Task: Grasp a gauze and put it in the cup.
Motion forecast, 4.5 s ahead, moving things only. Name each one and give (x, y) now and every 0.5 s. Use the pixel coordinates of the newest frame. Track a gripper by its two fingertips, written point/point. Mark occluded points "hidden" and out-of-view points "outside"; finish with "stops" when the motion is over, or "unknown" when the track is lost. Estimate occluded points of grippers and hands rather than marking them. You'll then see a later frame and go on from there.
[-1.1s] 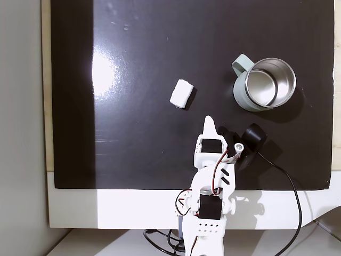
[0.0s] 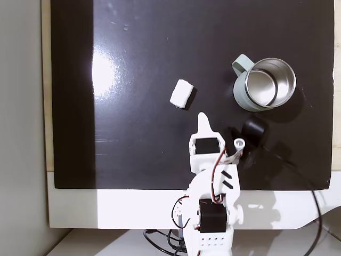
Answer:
white gauze roll: (182, 94) (182, 94) (182, 94) (182, 94) hidden hidden hidden hidden hidden (263, 85)
gripper: (204, 113)/(204, 113) (213, 104)/(207, 93) (207, 103)/(190, 86) (189, 105)/(171, 91) (186, 106)/(170, 93) (184, 106)/(181, 104) (188, 97)/(184, 93) (238, 91)/(236, 86) (272, 89)/(273, 84) (272, 88)/(273, 70)

